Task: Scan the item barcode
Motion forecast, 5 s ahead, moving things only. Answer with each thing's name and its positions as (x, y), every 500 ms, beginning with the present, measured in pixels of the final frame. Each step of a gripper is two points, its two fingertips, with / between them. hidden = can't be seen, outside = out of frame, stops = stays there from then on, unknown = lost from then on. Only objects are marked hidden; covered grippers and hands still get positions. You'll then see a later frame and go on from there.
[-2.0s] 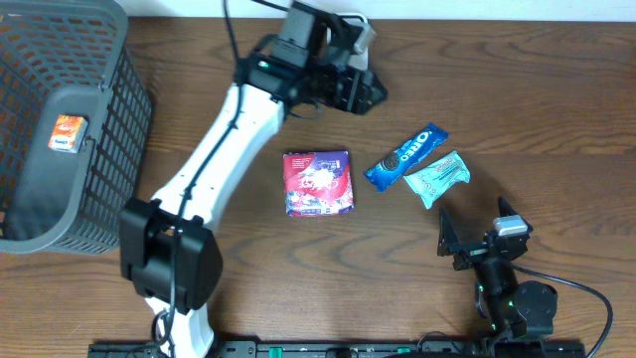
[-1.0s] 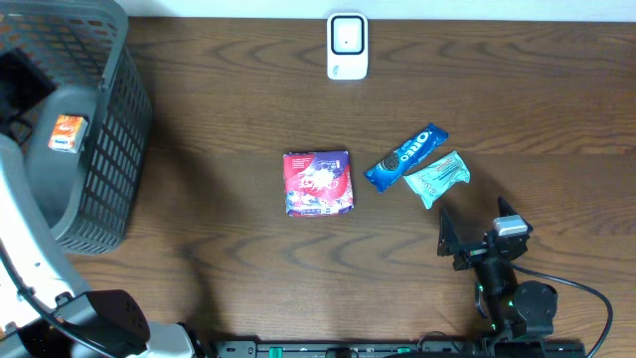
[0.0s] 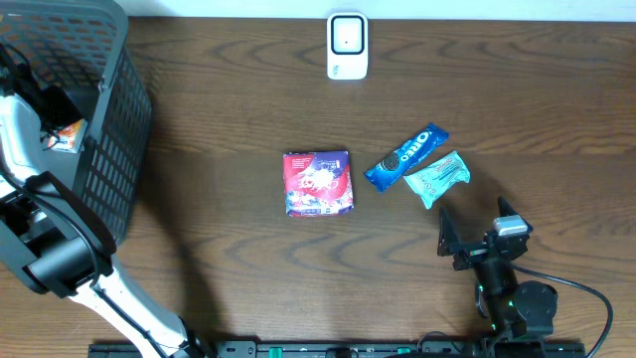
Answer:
small orange and white pack: (68, 133) (70, 133) (74, 133) (77, 132) (77, 132) (77, 132) (77, 132) (77, 132) hidden (167, 15) (352, 75)
robot's left gripper: (45, 128)/(70, 113) (60, 133)/(80, 125) (68, 128)/(70, 127) (22, 20)/(24, 19) outside/(24, 15) (42, 108)/(75, 91) (65, 131)/(96, 119) (79, 128)/(81, 127) (1, 58)/(3, 55) outside (352, 69)/(355, 69)

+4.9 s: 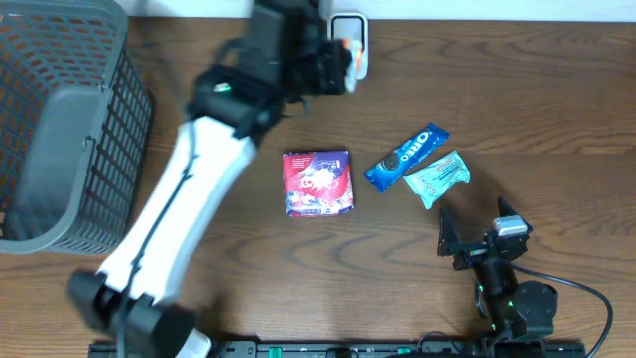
small orange and white pack: (351, 65) (356, 115) (371, 135) stops
robot's left gripper: (344, 56)/(347, 56) (359, 101)/(367, 102) (347, 112)/(371, 113) (288, 76)/(338, 73) (188, 121)/(244, 105) (181, 163)/(239, 148) (177, 178)/(236, 162) (169, 183)/(229, 168) stops
robot's right gripper: (443, 208)/(496, 198) (443, 208)/(496, 198) (443, 208)/(496, 198) (443, 208)/(496, 198) (443, 208)/(496, 198) (443, 208)/(496, 198) (443, 208)/(496, 198) (443, 208)/(496, 198) (443, 208)/(496, 198) (427, 217)/(471, 201) (414, 230)/(431, 221)

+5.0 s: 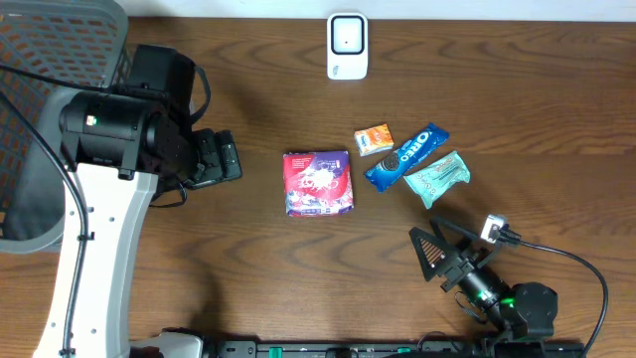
mint green packet: (437, 179) (437, 179) (437, 179) (437, 179) (437, 179) (437, 179) (437, 179) (439, 182) (444, 191) (450, 202) (445, 199)
robot's right gripper: (414, 230)/(431, 221) (444, 204)/(468, 191) (449, 168)/(494, 184) (450, 150)/(452, 151) (451, 158)/(451, 158) (461, 184)/(461, 184) (472, 138)/(472, 138) (455, 167)/(455, 167) (459, 190)/(459, 190) (464, 188)/(474, 193) (443, 196)/(468, 209)

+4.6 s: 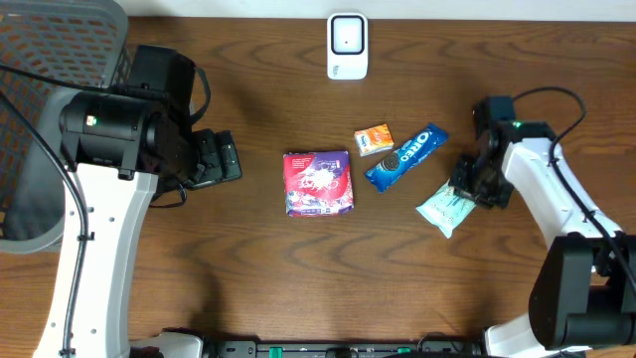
mint green packet: (451, 204) (443, 198) (436, 192) (431, 189) (427, 186) (426, 185) (431, 187) (452, 189) (474, 191) (491, 193) (491, 193)
robot's right gripper: (462, 196)/(473, 201) (436, 194)/(475, 212) (444, 162)/(486, 184) (429, 172)/(456, 196) (433, 167)/(448, 188) (435, 175)/(445, 187) (449, 195)/(449, 195) (524, 189)/(524, 189) (521, 202)/(530, 205) (493, 155)/(507, 160) (461, 172)/(482, 177)

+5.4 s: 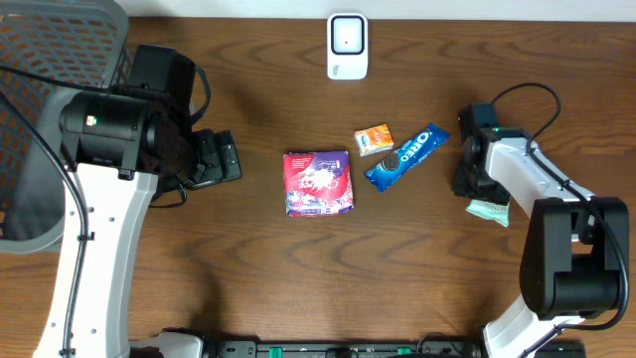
mint green packet: (493, 194) (505, 196) (469, 160) (449, 143) (473, 165) (483, 178) stops
robot's right gripper: (473, 190)/(497, 196) (489, 192)/(502, 196) (470, 171)/(470, 171) (448, 143)/(449, 143) (473, 167)/(474, 169) (517, 178)/(525, 189) (513, 174)/(513, 174) (495, 181)/(495, 181) (505, 163)/(505, 163) (485, 173)/(486, 173) (481, 181)/(482, 182)

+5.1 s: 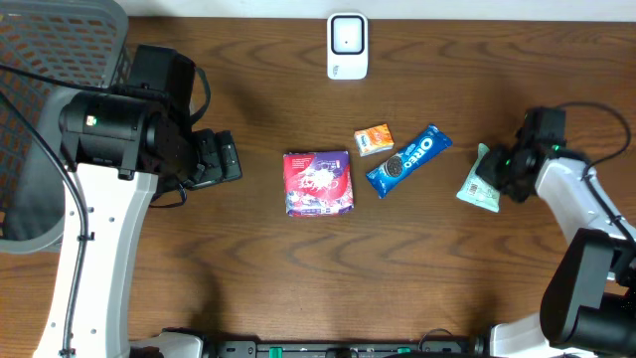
mint green packet: (484, 179) (484, 179) (487, 176) (488, 175) (488, 175) (488, 175) (489, 162) (489, 151) stops
robot's right gripper: (486, 174)/(487, 175) (499, 168)/(500, 168) (494, 161)/(498, 164) (493, 131)/(508, 142) (483, 194)/(499, 204) (487, 192)/(503, 202) (484, 179)/(497, 190) (484, 139)/(498, 153) (506, 158)/(506, 158) (499, 186)/(499, 186) (499, 166)/(500, 168)

